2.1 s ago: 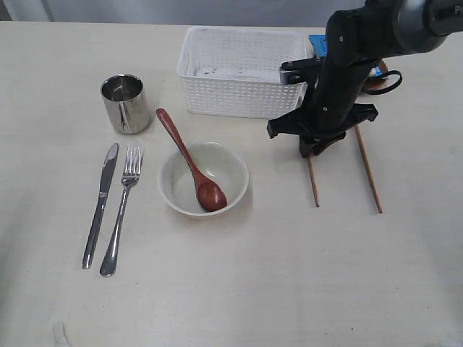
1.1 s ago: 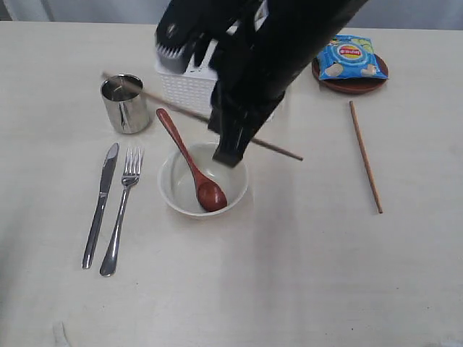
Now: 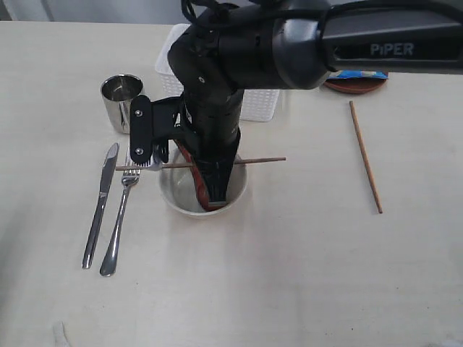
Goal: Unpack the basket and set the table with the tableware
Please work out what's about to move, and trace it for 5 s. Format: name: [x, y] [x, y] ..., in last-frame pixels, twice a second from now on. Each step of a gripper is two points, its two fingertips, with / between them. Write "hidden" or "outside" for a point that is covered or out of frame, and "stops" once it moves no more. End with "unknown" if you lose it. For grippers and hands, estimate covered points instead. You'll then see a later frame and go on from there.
wooden chopstick: [201, 164] [204, 169] [204, 175] stops
wooden chopstick: [366, 157] [366, 157] [366, 157] [366, 157] [366, 157] [365, 157] [340, 127] [286, 72] [226, 142] [207, 151] [204, 155]
robot's right gripper: [212, 166]/[212, 162] [215, 170]/[215, 166] [215, 185]/[217, 162] [230, 116]/[239, 93] [352, 119]/[373, 113] [354, 147]/[374, 143] [360, 155]/[364, 155] [268, 79]/[270, 77] [230, 144]/[231, 140] [210, 154]/[211, 151] [204, 160]/[205, 157]

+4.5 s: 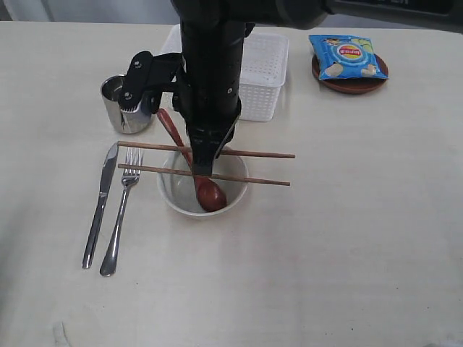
wooden chopstick: [207, 150] [204, 154] [202, 158] [202, 162] [208, 166] [208, 167] [209, 168] stops
robot's right gripper: [211, 154]/[211, 150] [204, 160]/[205, 157] [211, 161]/[211, 157] [205, 163]/[206, 160] [210, 169]/[211, 166] [210, 171]/[211, 168] [213, 169]/[214, 166] [211, 171]/[215, 154] [248, 125]/[259, 108] [337, 177]/[337, 176] [315, 195]/[315, 195]

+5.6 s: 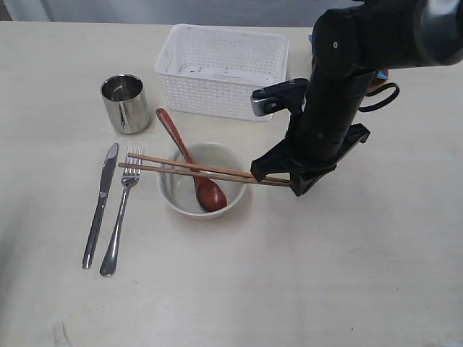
robot's right gripper: [298, 190]/[298, 190] [307, 186]/[307, 186] [303, 203]/[303, 203] [297, 197]/[297, 197] [301, 189]/[301, 189] [307, 185]/[307, 185] [297, 186]/[297, 186] [292, 164]/[292, 164] [183, 186]/[183, 186] [120, 197]/[120, 197] [133, 186]/[133, 186]

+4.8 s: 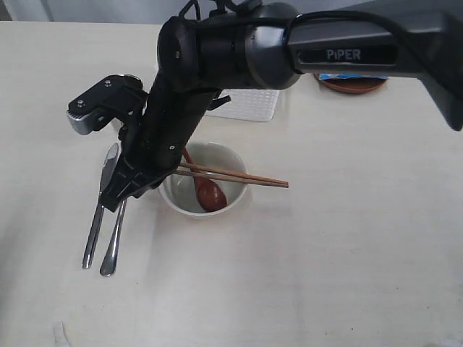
white plastic basket: [222, 72] [222, 72] [222, 72] [222, 72] [222, 72] [222, 72] [223, 72] [353, 16] [439, 49] [401, 53] [342, 54]
brown wooden plate: [350, 72] [350, 72] [350, 72] [350, 72] [350, 72] [350, 72] [350, 72] [350, 72] [350, 72] [316, 77] [269, 88]
blue bag of chips: [347, 58] [347, 58] [347, 58] [347, 58] [347, 58] [347, 58] [347, 58] [347, 58] [347, 58] [312, 64] [262, 76]
robot's right gripper: [133, 191]/[133, 191] [136, 177]/[136, 177] [134, 169]/[134, 169] [135, 165]/[135, 165] [140, 48]/[140, 48] [247, 37]/[274, 16] [232, 99]/[249, 77] outside [438, 48]/[440, 48] [373, 57]/[374, 57] [310, 68]/[312, 68]

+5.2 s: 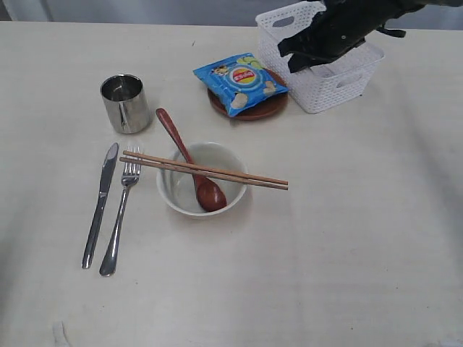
white plastic basket: [320, 57] [310, 66] [347, 90] [341, 107] [337, 106] stops
brown wooden plate: [248, 94] [226, 99] stops
blue bag of chips: [240, 82] [216, 88] stops
robot's right gripper: [287, 74]/[288, 74] [281, 76]/[283, 76] [314, 88]/[315, 88] [293, 118]/[295, 118] [287, 111]/[289, 112] [274, 102]/[302, 110] outside outside outside outside outside

